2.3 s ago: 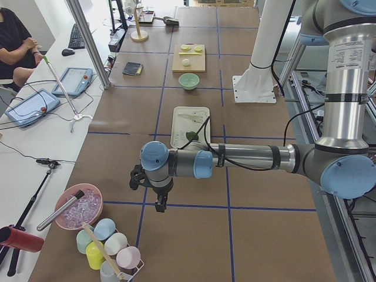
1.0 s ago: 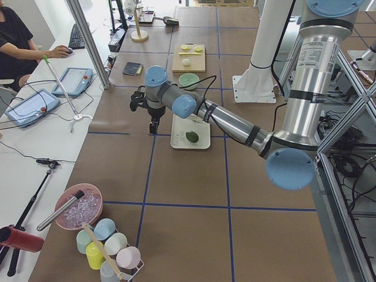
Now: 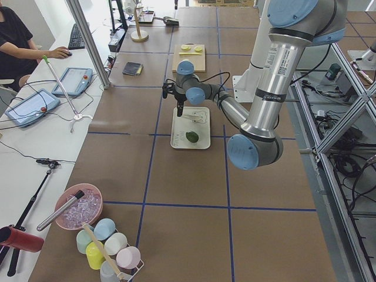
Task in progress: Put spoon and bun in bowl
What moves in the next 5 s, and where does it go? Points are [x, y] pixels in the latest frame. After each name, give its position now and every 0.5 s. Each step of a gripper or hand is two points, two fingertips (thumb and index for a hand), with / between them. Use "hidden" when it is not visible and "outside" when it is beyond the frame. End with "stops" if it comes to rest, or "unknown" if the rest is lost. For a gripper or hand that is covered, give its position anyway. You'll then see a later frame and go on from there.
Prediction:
white spoon: [192, 118] [192, 118] [192, 118] [191, 117] [190, 114] [187, 108] [179, 93] [174, 84] [175, 83] stops
left black gripper (near arm): [179, 116]/[180, 114] [182, 118]/[183, 115] [185, 119]/[185, 117] [187, 119]/[187, 117] [186, 116]/[186, 114] [183, 109]/[184, 108] [177, 95]/[179, 93] [174, 85]/[176, 84] [175, 84]/[176, 83] stops
right black gripper (far arm): [176, 9]/[176, 8] [175, 12]/[176, 11] [174, 15]/[175, 14] [174, 18]/[174, 17] [174, 21]/[174, 20] [174, 28]/[175, 26] [178, 42]/[178, 40] [181, 52]/[181, 50] [183, 56]/[183, 54] [185, 59]/[185, 57] [185, 61]/[186, 59]
human hand on the left: [66, 51]/[70, 54] [66, 51]/[70, 54] [66, 51]/[70, 54] [63, 51]/[67, 55] [51, 54]/[52, 59] [47, 55]/[47, 60] [59, 52]/[62, 56] [66, 51]/[71, 53] stops

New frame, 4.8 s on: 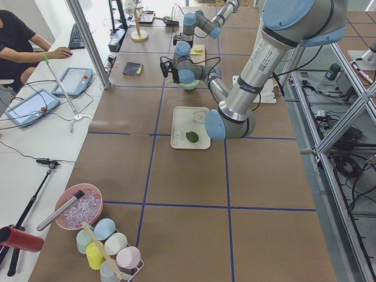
white spoon: [176, 82] [179, 82] [181, 82] stops
white round bun: hidden hidden hidden hidden hidden hidden [186, 62] [186, 62] [187, 64] [187, 74] [188, 79]
left black gripper (near arm): [176, 83]/[177, 82] [178, 83]/[180, 82] [180, 83]/[182, 82] [183, 83]/[184, 82] [173, 88]/[175, 86] [163, 98]/[163, 96] [154, 106]/[154, 104] [153, 108]/[154, 105] [152, 112]/[153, 109] [149, 122]/[151, 120] [145, 141]/[146, 138]
right black gripper (far arm): [186, 62]/[187, 59] [184, 60]/[184, 57] [181, 57]/[181, 55] [178, 55]/[179, 53] [177, 54]/[178, 51] [181, 60]/[182, 57] [186, 66]/[186, 63] [186, 66]/[187, 63] [184, 64]/[185, 61] [177, 55]/[178, 52] [172, 42]/[172, 40]

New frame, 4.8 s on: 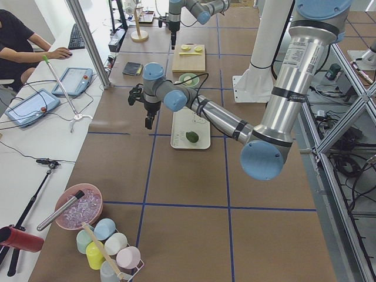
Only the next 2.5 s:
left black gripper (near arm): [148, 129]/[149, 126] [139, 162]/[141, 158] [133, 184]/[135, 180] [133, 188]/[135, 184] [136, 191]/[138, 187] [139, 195]/[140, 191]
right black gripper (far arm): [173, 49]/[173, 47] [170, 30]/[170, 28] [170, 14]/[171, 12] [178, 7]/[178, 5] [180, 5]/[181, 4] [183, 4]/[184, 2]

